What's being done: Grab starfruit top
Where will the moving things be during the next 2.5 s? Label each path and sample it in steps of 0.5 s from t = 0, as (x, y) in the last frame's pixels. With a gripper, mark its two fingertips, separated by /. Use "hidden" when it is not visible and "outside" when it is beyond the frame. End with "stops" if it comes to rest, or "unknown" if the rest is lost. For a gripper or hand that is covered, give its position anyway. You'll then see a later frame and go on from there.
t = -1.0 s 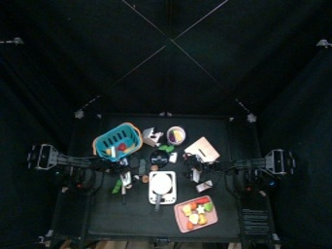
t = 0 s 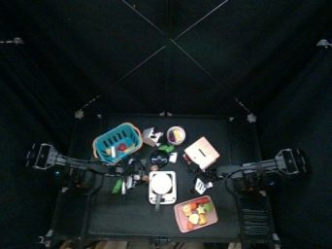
right gripper: (197, 192)/(203, 176) (201, 203)/(200, 187) (204, 212)/(209, 198) (204, 212)/(211, 199) (204, 212)/(214, 200) (204, 212)/(215, 201)

